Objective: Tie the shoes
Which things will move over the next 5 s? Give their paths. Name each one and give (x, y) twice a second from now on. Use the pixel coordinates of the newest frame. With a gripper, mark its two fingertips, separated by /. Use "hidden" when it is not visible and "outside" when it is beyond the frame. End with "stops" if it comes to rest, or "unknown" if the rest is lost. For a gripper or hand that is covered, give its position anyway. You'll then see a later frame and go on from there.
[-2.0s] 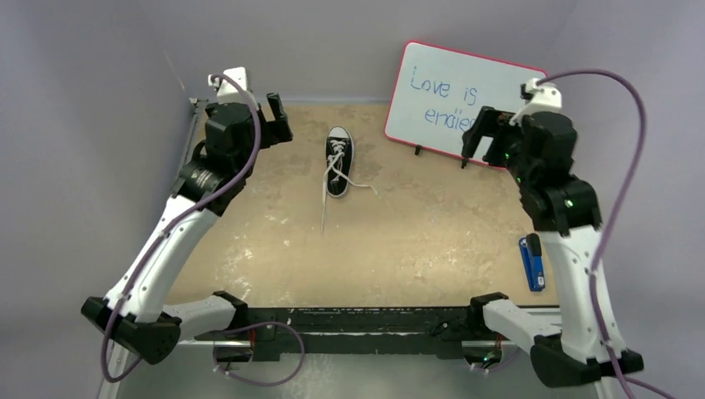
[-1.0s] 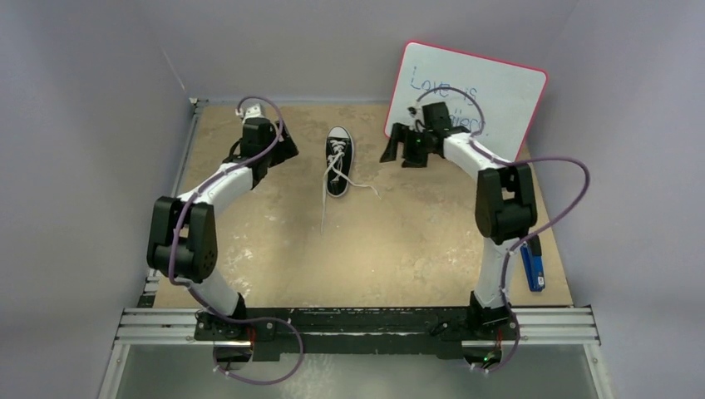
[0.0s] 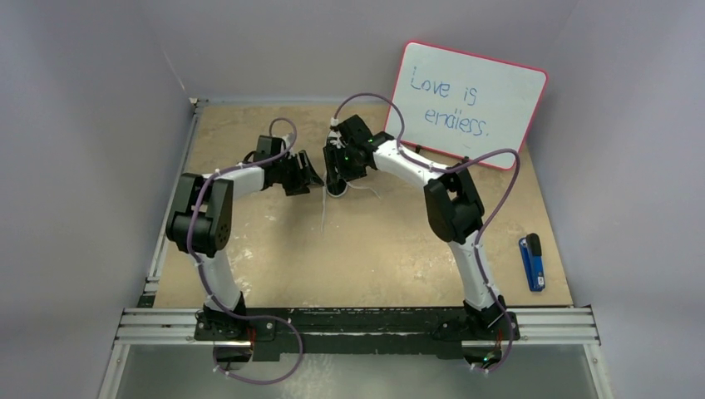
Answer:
black sneaker with white laces: (338, 162) (339, 170) (342, 205) (343, 214) (343, 214) (343, 214) (343, 214) (343, 214) (343, 214) (344, 215) (350, 219)
robot's left gripper: (309, 190)/(323, 184) (298, 207)/(314, 199) (304, 216)/(319, 207) (306, 217)/(321, 209) (311, 217)/(325, 211) (308, 226)/(324, 221) (317, 230)/(327, 230) (322, 228)/(323, 228) (317, 229)/(319, 229) (301, 219)/(302, 219) (302, 191)/(304, 191)
robot's right gripper: (328, 183)/(345, 179) (342, 189)/(342, 189) (345, 243)/(353, 240) (367, 223)/(380, 216) (364, 249)/(371, 237) (366, 248)/(366, 248) (363, 238)/(363, 238) (350, 215)/(350, 215) (342, 200)/(342, 200) (349, 190)/(349, 190) (348, 184)/(348, 184)

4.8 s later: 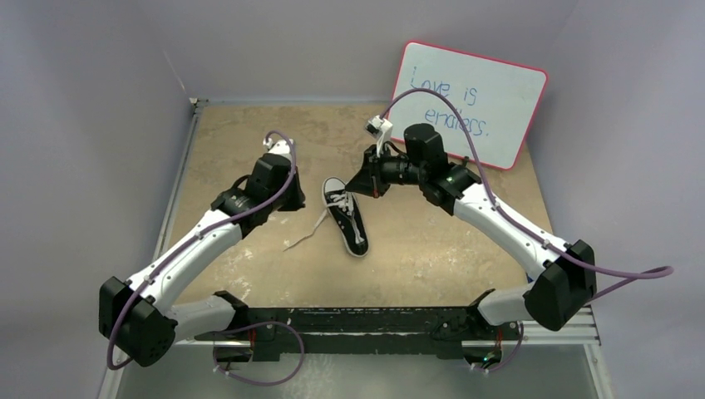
robot's left gripper: (302, 197)/(304, 197) (309, 200)/(328, 200) (326, 203)/(339, 197) (327, 195)/(338, 192) (327, 189)/(336, 188) (309, 190)/(329, 190) (293, 214)/(314, 212) (331, 196)/(347, 190) (305, 206)/(325, 203) (322, 216)/(334, 220) (332, 214)/(335, 215)
robot's right gripper: (346, 186)/(346, 186) (347, 184)/(347, 184) (347, 183)/(347, 183) (344, 160)/(344, 160) (341, 149)/(341, 149) (337, 165)/(337, 165) (341, 170)/(341, 170) (341, 169)/(341, 169) (347, 166)/(347, 166) (352, 168)/(352, 168) (353, 169)/(353, 169)

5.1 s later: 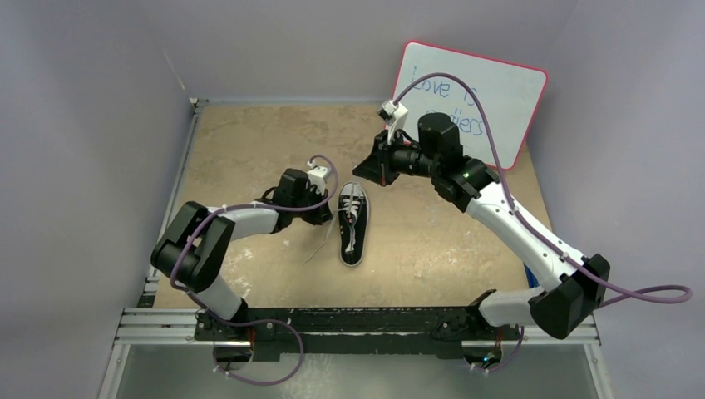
robot's left gripper: (332, 216)/(333, 216) (327, 207)/(335, 210) (323, 213)/(334, 219) (324, 209)/(339, 220) (337, 206)/(338, 206) (351, 205)/(352, 205) (353, 202)/(353, 203) stops
robot's right gripper: (354, 170)/(354, 170) (374, 178)/(374, 178) (383, 192)/(383, 192) (384, 191)/(384, 191) (391, 195)/(391, 195) (375, 194)/(375, 194) (377, 173)/(377, 173) (376, 167)/(376, 167) (373, 166)/(373, 166) (378, 166)/(378, 166) (366, 172)/(366, 172)

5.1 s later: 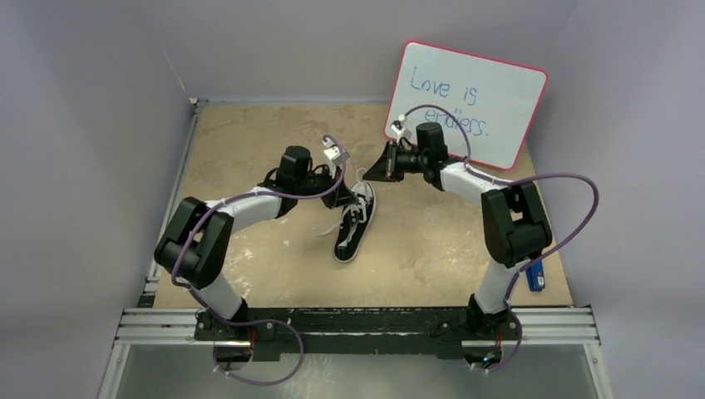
robot's right gripper: (363, 177)/(363, 177) (357, 199)/(357, 199) (364, 203)/(364, 203) (348, 207)/(348, 207) (355, 216)/(355, 216) (354, 211)/(354, 211) (357, 206)/(360, 208) (360, 209)/(366, 208) (359, 213)/(361, 200) (355, 216)/(354, 205) (352, 221)/(351, 210)

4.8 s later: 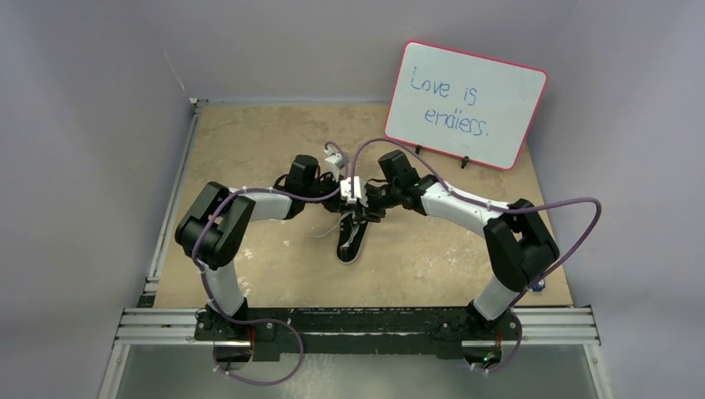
robot's left gripper: (358, 208)/(359, 208) (358, 208)/(359, 209) (336, 211)/(346, 216) (337, 226)/(341, 227) (330, 218)/(331, 218) (305, 225)/(307, 225) (284, 231)/(286, 230) (282, 230)/(283, 229) (275, 219)/(294, 214) (323, 232)/(337, 225) (353, 240)/(366, 233)
robot's right gripper: (353, 220)/(351, 208) (352, 216)/(352, 214) (349, 218)/(349, 218) (352, 219)/(352, 219) (368, 217)/(368, 217) (403, 215)/(403, 215) (427, 234)/(427, 234) (438, 231)/(438, 231) (417, 207)/(443, 208) (405, 207)/(428, 206) (405, 222)/(427, 221)

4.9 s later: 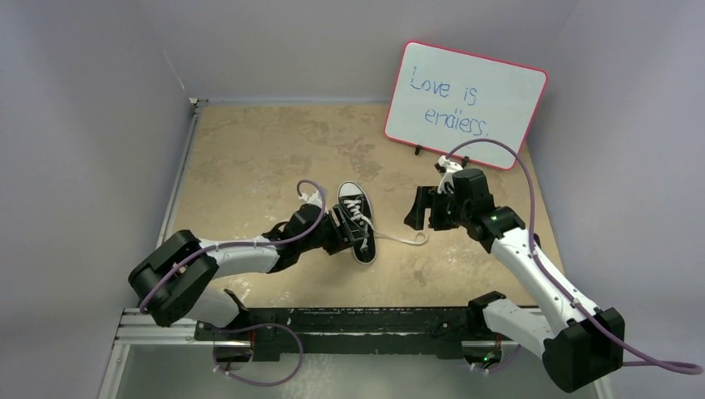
robot's left gripper: (355, 240)/(367, 233) (321, 219)/(341, 223) (325, 218)/(335, 233) (339, 218)/(340, 220) (337, 223)/(338, 224) (328, 221)/(330, 221) (329, 222)/(330, 222) (349, 196)/(350, 197) (353, 206)/(354, 207) (352, 213)/(353, 214) (356, 216)/(356, 217)
robot's right gripper: (406, 220)/(428, 218) (406, 228)/(428, 230) (410, 224)/(434, 226) (408, 236)/(431, 238) (423, 237)/(427, 237) (450, 237)/(450, 237) (447, 228)/(447, 228) (417, 194)/(417, 194) (360, 155)/(360, 155) (319, 199)/(319, 199) (321, 208)/(329, 212)

